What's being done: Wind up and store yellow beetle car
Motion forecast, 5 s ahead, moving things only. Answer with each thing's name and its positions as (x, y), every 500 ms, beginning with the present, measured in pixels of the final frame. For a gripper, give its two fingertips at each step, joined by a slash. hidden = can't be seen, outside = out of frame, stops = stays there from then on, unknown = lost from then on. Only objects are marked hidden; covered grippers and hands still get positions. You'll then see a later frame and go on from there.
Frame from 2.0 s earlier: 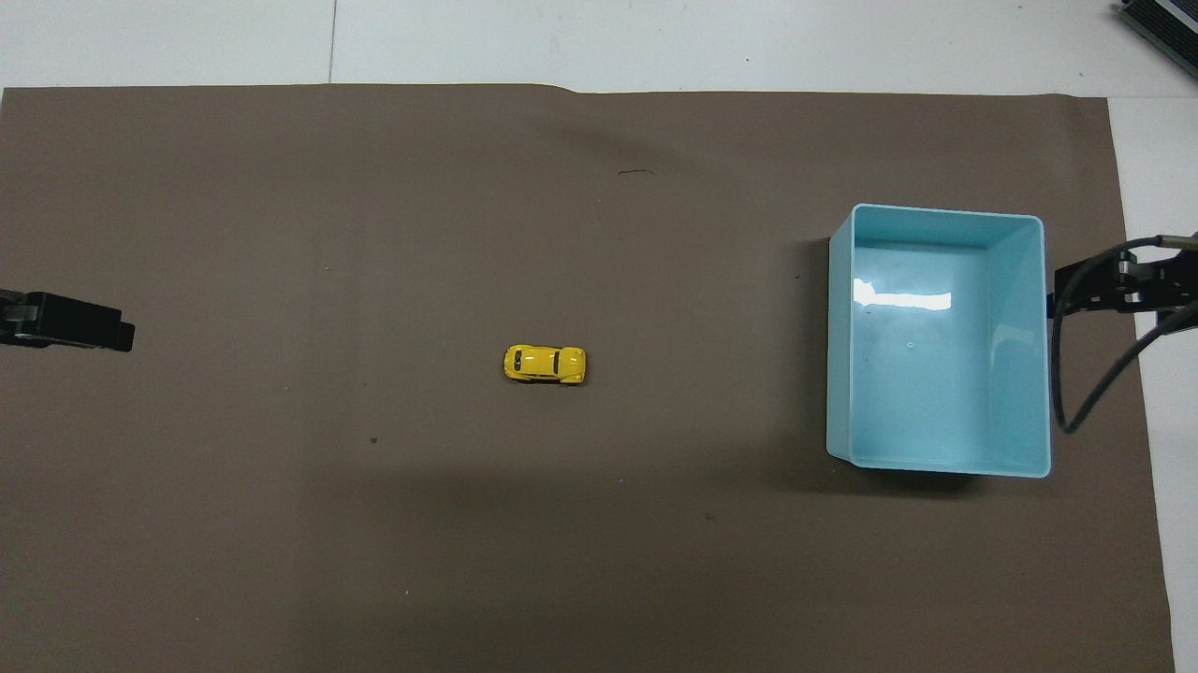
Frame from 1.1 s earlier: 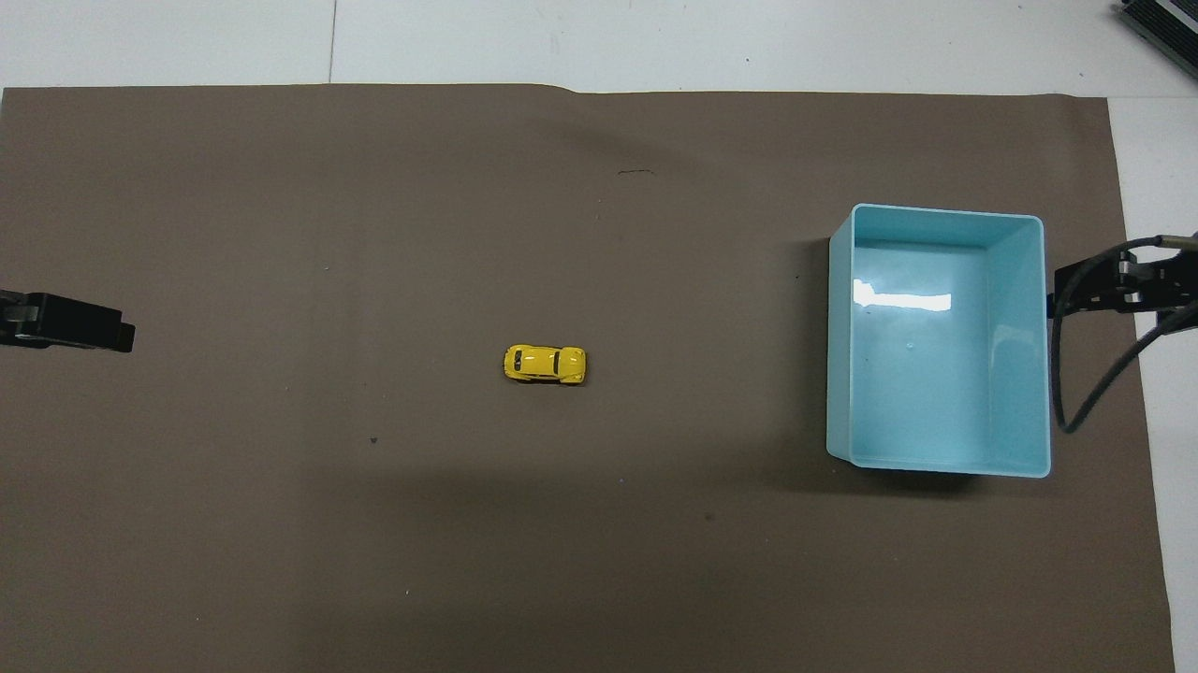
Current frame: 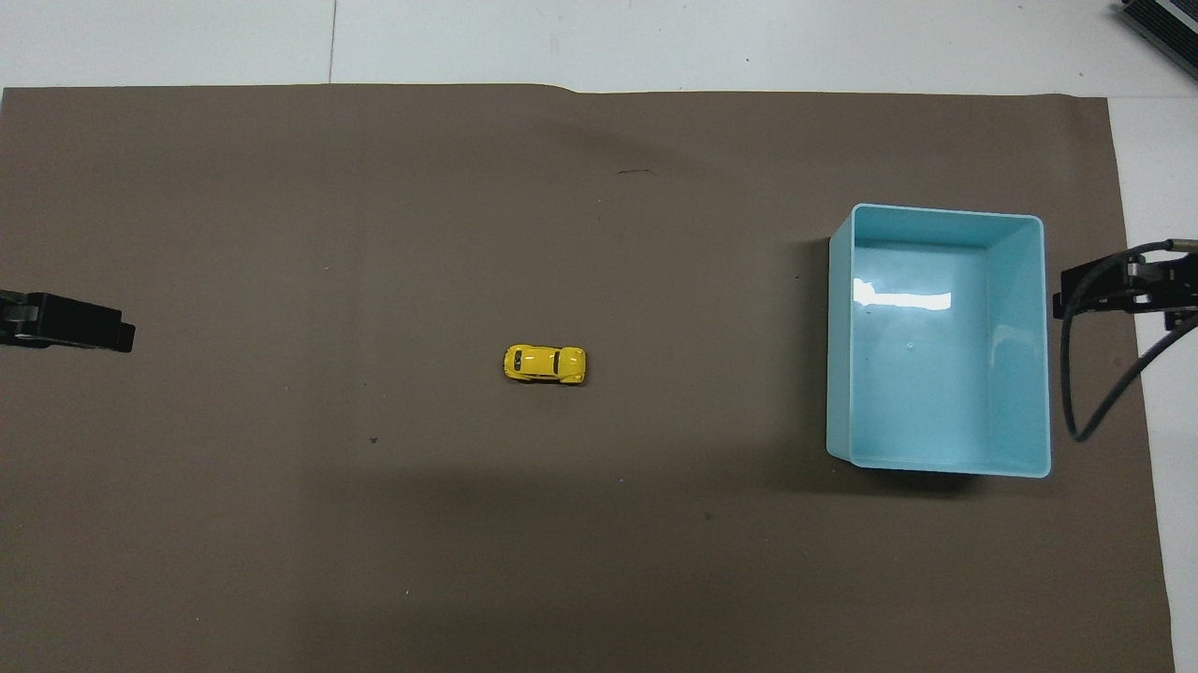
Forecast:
robot's left gripper: (119, 337)/(8, 332) (119, 336)/(7, 336) (111, 327)/outside (100, 313)/outside (89, 297)/(10, 386) (87, 314)/(39, 419) (231, 321)/(206, 417) (344, 319)/(332, 409) (447, 315)/(440, 396) (531, 341)/(529, 412) (536, 339)/(542, 404)

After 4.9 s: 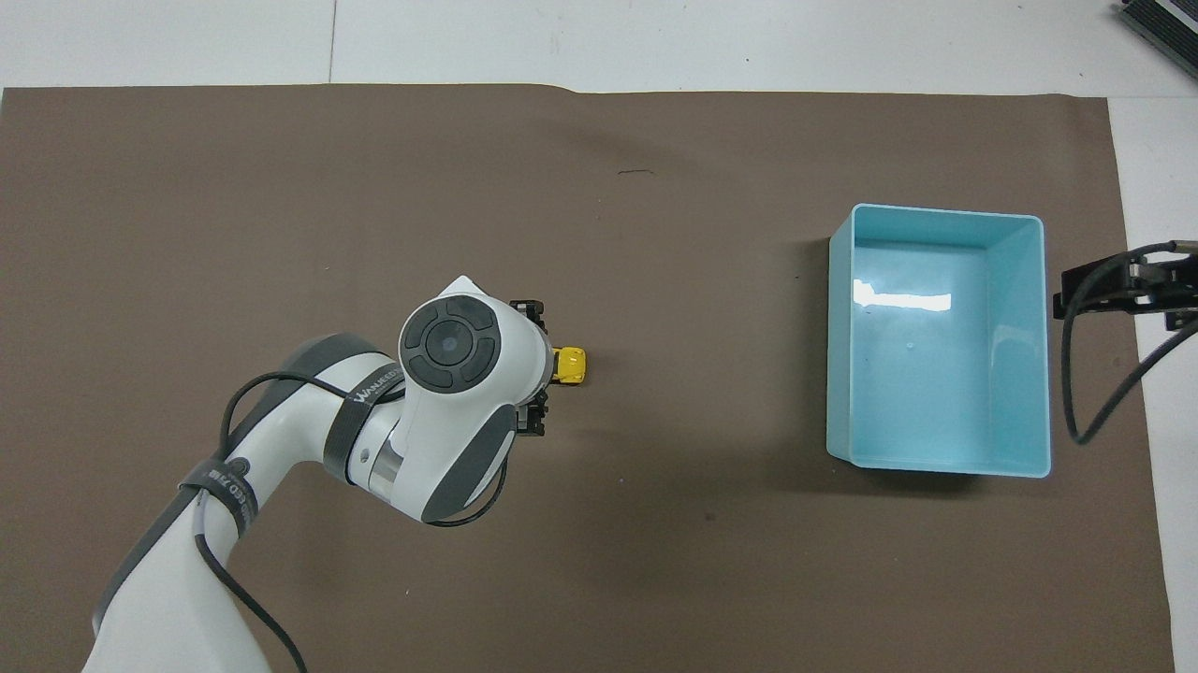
yellow beetle toy car: (545, 365) (545, 364) (544, 359) (535, 357) (499, 354) (464, 350) (461, 350) (549, 350) (730, 347) (777, 346) (777, 346)
robot's left gripper: (532, 338)/(536, 405) (540, 327)/(546, 392) (543, 346)/(545, 373) (537, 345)/(538, 372) (486, 341)/(486, 368) (453, 337)/(454, 364) (445, 305)/(446, 365) (443, 286)/(444, 354) (444, 243)/(444, 313) (420, 193)/(412, 267) (405, 159)/(386, 235)
robot's right gripper: (1168, 317)/(1064, 307) (1168, 317)/(1064, 307) (1168, 317)/(1064, 307) (1168, 317)/(1064, 307) (1168, 317)/(1064, 307) (1168, 317)/(1064, 307) (1168, 317)/(1064, 307) (1169, 318)/(1064, 307) (1161, 314)/(1057, 308) (1085, 287)/(988, 284) (972, 268)/(887, 251)

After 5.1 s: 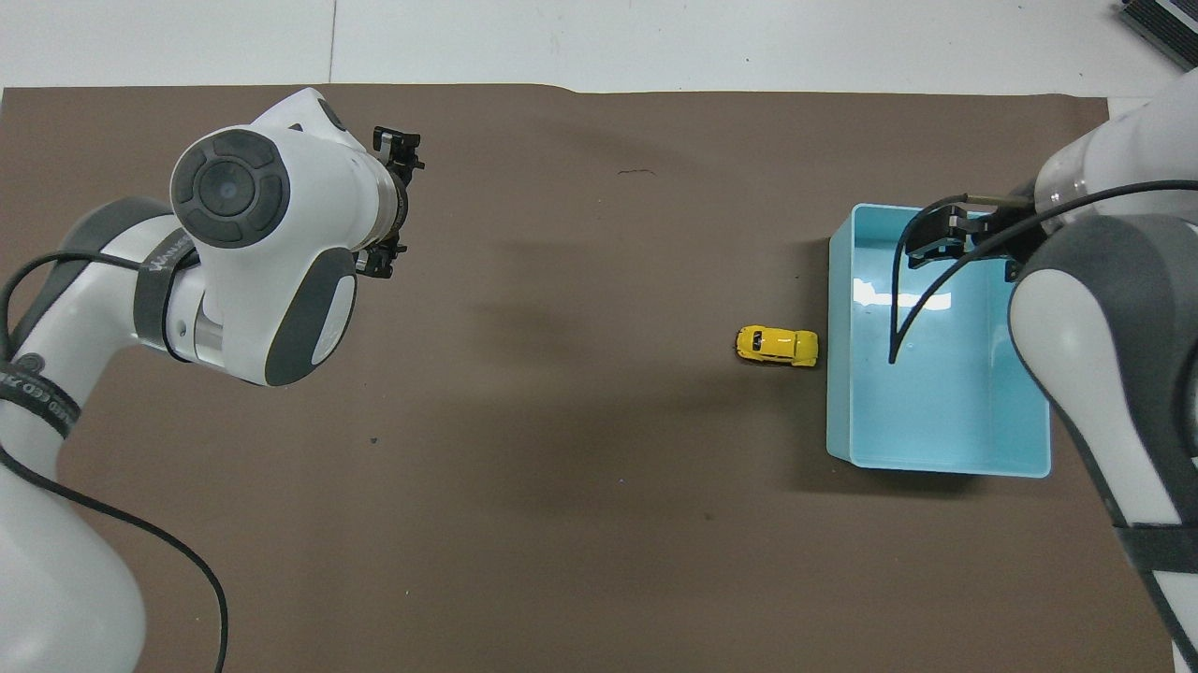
yellow beetle toy car: (777, 346) (777, 346) (777, 346) (777, 346) (777, 346) (776, 346) (757, 343) (773, 318) (823, 301) (884, 288) (934, 306)
robot's left gripper: (391, 153)/(369, 230) (348, 176)/(295, 243) (321, 209)/(242, 253) (276, 255)/(180, 279) (182, 276)/(74, 289) (92, 283)/outside (86, 300)/outside (90, 331)/outside (97, 344)/outside stops
robot's right gripper: (951, 270)/(870, 248) (901, 291)/(839, 242) (842, 299)/(808, 232) (799, 307)/(788, 237) (775, 351)/(772, 287) (770, 362)/(766, 319) (751, 355)/(746, 320) (766, 330)/(757, 291) (844, 314)/(818, 279) (913, 303)/(876, 277) (952, 326)/(907, 313)

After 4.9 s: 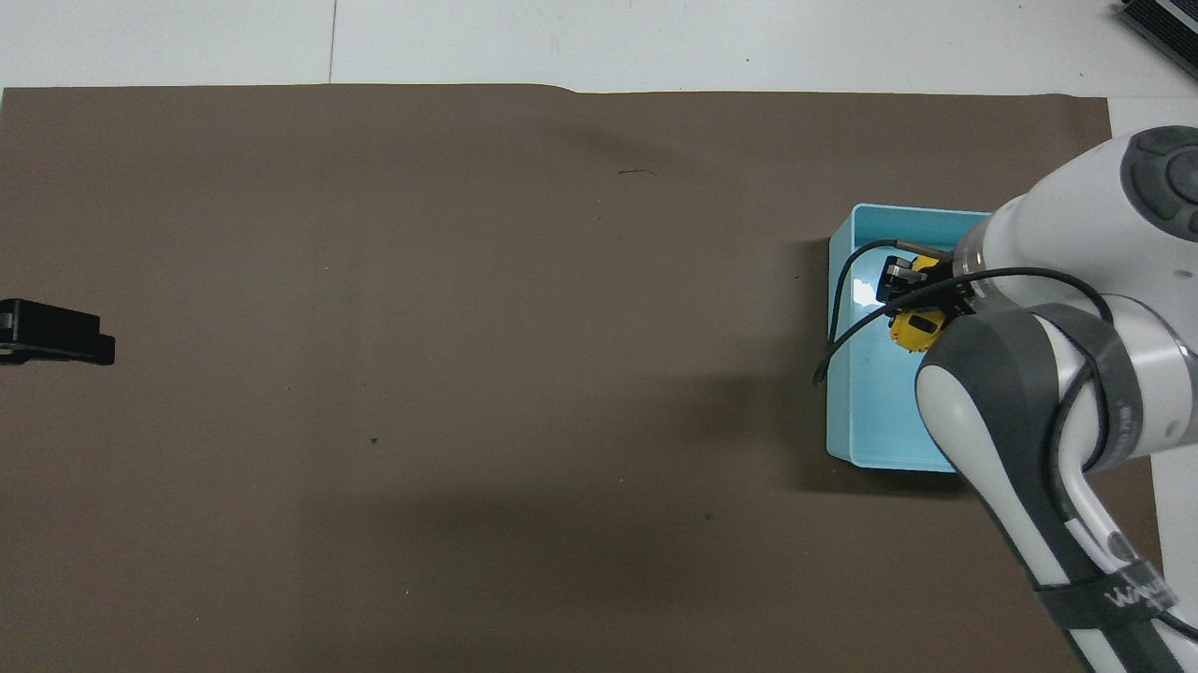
yellow beetle toy car: (925, 303) (970, 318) (953, 342) (937, 352) (915, 367) stops
robot's right gripper: (939, 322)/(895, 307) (986, 331)/(942, 329) (970, 354)/(931, 356) (954, 360)/(917, 364) (934, 374)/(894, 376) (983, 343)/(914, 345) (1035, 286)/(958, 286) (1114, 285)/(1027, 275) (1146, 319)/(1048, 296) (1147, 315)/(1046, 304) (1165, 316)/(1061, 305)

